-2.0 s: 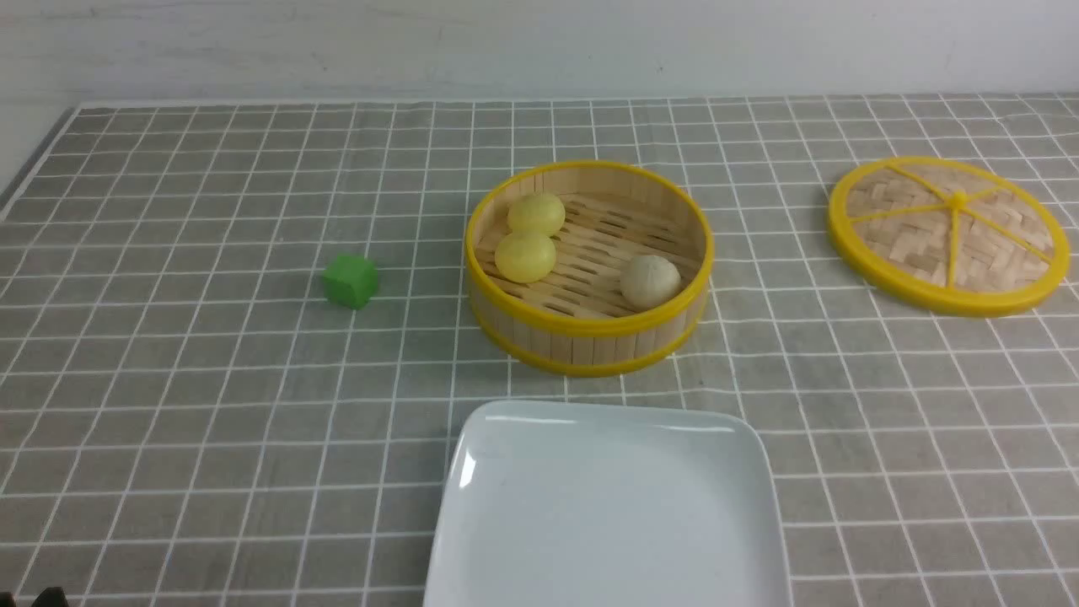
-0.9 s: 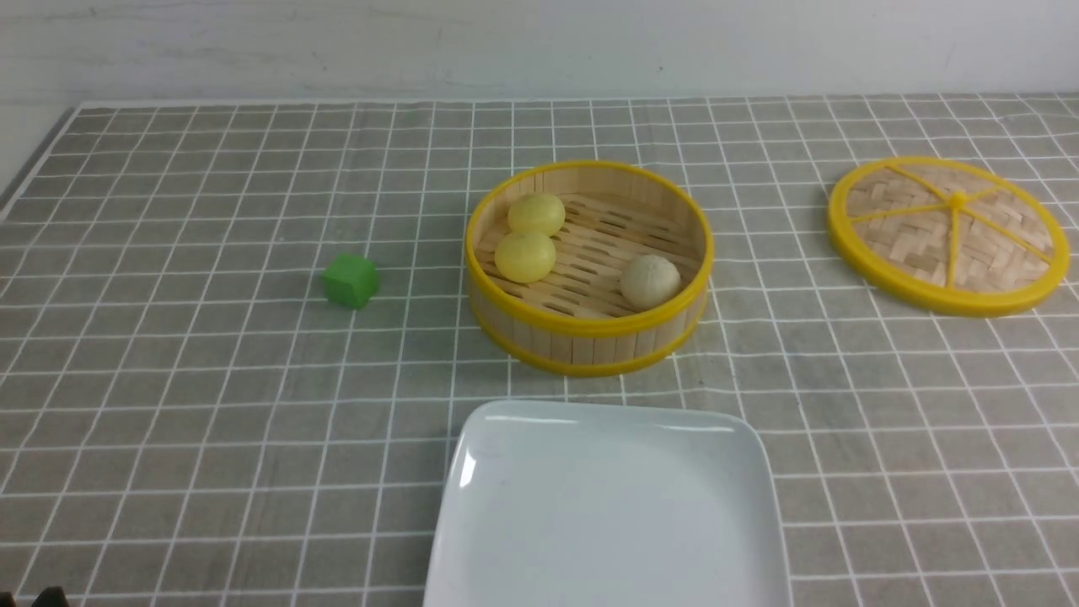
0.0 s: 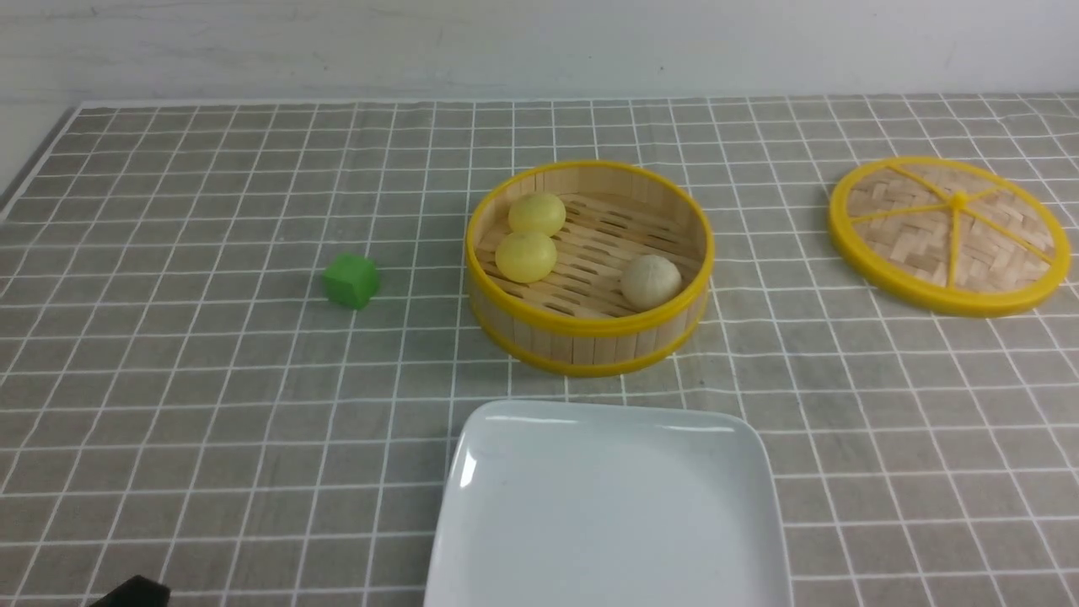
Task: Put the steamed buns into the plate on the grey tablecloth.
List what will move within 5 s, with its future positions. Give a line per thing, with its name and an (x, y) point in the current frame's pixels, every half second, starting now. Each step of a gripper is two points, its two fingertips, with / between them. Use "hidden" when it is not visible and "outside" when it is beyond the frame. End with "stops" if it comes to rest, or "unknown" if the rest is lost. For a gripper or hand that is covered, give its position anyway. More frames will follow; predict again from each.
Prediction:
white steamed bun: (649, 280) (649, 280) (649, 280) (649, 280) (649, 280) (659, 275) (736, 320) (721, 459) (702, 555) stops
robot's left gripper: outside/(151, 596) (103, 536)/(105, 510) (168, 468)/(169, 467) (214, 456)/(217, 455) (211, 452)/(218, 450) (199, 454)/(208, 450) (173, 463)/(186, 459) (167, 454)/(182, 450) (161, 444)/(180, 440) (302, 381)/(302, 381) (497, 231)/(520, 229)
robot's right gripper: outside outside (773, 410)/(774, 410) (665, 267)/(682, 262) (619, 268)/(662, 253) (652, 258)/(655, 257) (716, 209)/(721, 208) (711, 520)/(735, 512) (713, 423)/(766, 394) (1033, 390)/(1033, 390) outside

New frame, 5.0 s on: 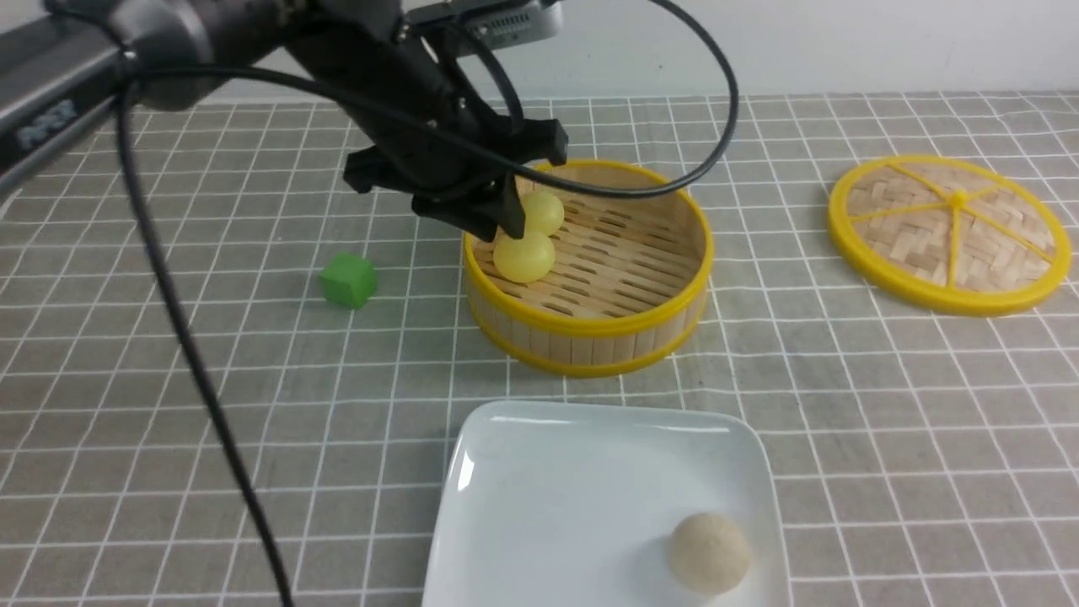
yellow steamed bun: (524, 255) (524, 255) (524, 256) (519, 246) (495, 189) (532, 420) (533, 536) (534, 543) (537, 536) stops
yellow steamed bun: (536, 216) (536, 216) (536, 216) (536, 216) (536, 216) (536, 216) hidden (536, 216) (536, 216) (537, 217) (513, 152)
robot's left gripper: (497, 231)/(520, 229) (515, 239)/(555, 238) (514, 237)/(546, 238) (521, 254)/(523, 255) (482, 107)/(485, 107) (533, 461)/(536, 462) (537, 449)/(582, 458) (513, 174)/(576, 167) (527, 211)/(579, 203) (542, 218)/(552, 217) (508, 144)/(510, 144)
robot's right gripper: outside outside outside outside outside outside outside outside (1077, 569)/outside stops

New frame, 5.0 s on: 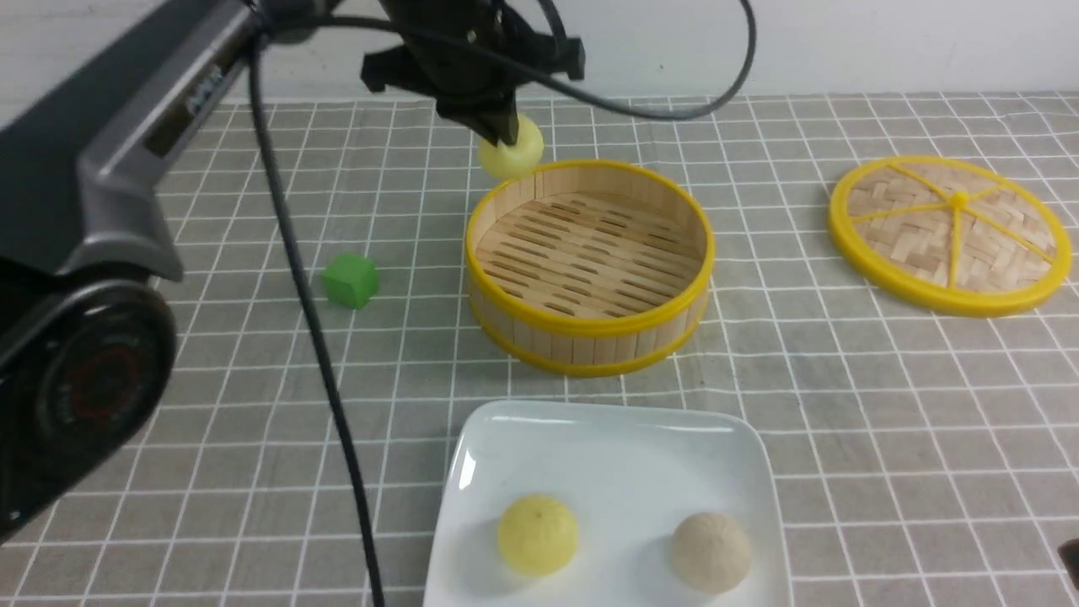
yellow steamed bun: (511, 147) (505, 276) (517, 562) (519, 590) hidden hidden hidden hidden hidden hidden hidden
robot's left gripper: (504, 126)/(506, 126) (504, 232)/(508, 232) (503, 593)/(507, 594) (525, 600)/(530, 601) outside (512, 545)/(570, 562) (513, 460)/(513, 460) (510, 457)/(511, 457) (509, 456)/(511, 456) (494, 435)/(497, 436) (348, 353)/(355, 355)
robot's right gripper: (1073, 566)/outside (1077, 565)/outside outside outside outside outside outside outside outside outside outside

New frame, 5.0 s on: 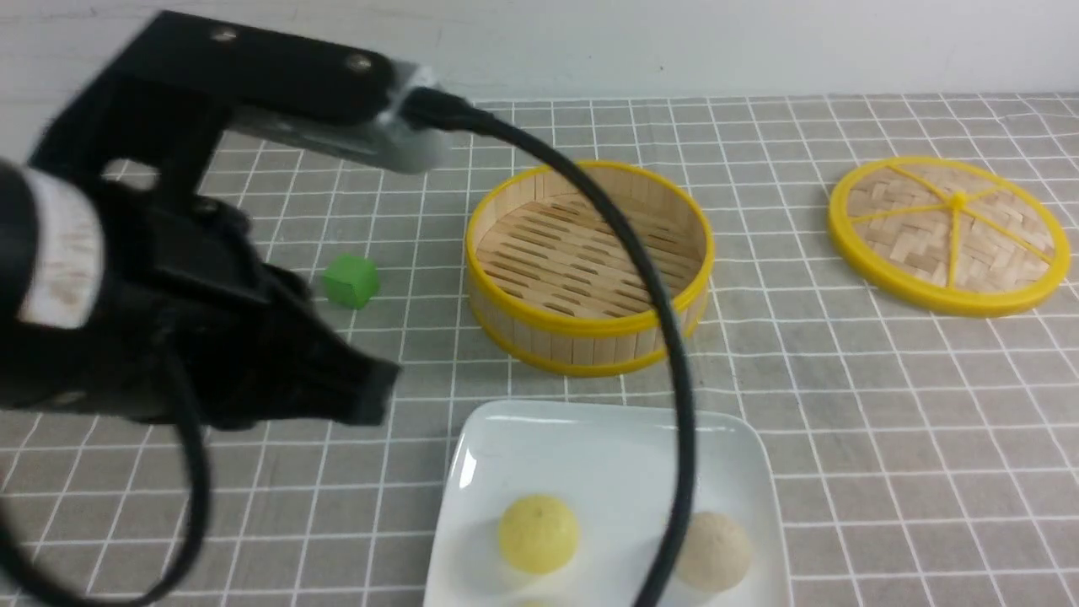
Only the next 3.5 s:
robot's left gripper: (322, 353)/(329, 356) (134, 603)/(138, 605) (242, 570)/(246, 573) (231, 601)/(237, 605) (105, 577)/(115, 579) outside stops

